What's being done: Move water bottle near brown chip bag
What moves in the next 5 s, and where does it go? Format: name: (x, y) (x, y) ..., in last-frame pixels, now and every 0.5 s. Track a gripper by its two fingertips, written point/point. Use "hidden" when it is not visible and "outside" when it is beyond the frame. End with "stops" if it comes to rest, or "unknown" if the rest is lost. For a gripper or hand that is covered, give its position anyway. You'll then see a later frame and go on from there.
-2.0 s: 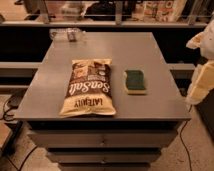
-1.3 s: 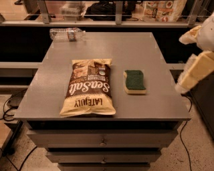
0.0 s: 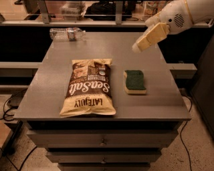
robot gripper: (134, 50)/(146, 23) (120, 45)/(133, 19) (107, 40)/(120, 15) (96, 38)/(111, 13) (91, 39)/(108, 15) (86, 39)/(105, 17) (80, 38)/(100, 18) (74, 38)/(95, 20) (71, 38)/(90, 21) (68, 38)/(86, 22) (66, 36)/(83, 23)

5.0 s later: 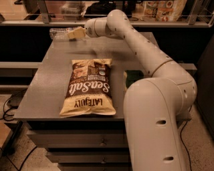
clear plastic water bottle: (67, 34) (67, 34) (67, 34) (67, 34) (67, 34) (67, 34) (66, 32) (65, 29) (67, 28) (68, 28) (70, 31)
robot gripper: (66, 36)/(83, 23) (65, 36)/(81, 24) (66, 36)/(80, 25) (66, 37)/(79, 27) (67, 38)/(78, 28) (68, 37)/(76, 30) (70, 35)/(74, 32) (70, 32)/(73, 29) (72, 28)/(74, 25) (75, 27)/(77, 25) (80, 30)/(81, 27)

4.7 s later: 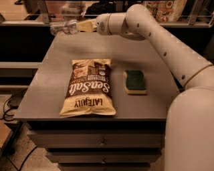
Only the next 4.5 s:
clear plastic water bottle: (68, 27) (71, 32) (74, 37) (79, 43) (85, 51) (89, 53) (91, 53) (93, 53) stops
robot gripper: (77, 27)/(78, 24) (81, 31)/(83, 28) (86, 35)/(87, 32) (91, 41)/(92, 38) (98, 49)/(99, 46) (102, 53)/(103, 50) (104, 54)/(105, 51) (106, 54)/(107, 51) (107, 55)/(108, 52) (104, 54)/(112, 56)

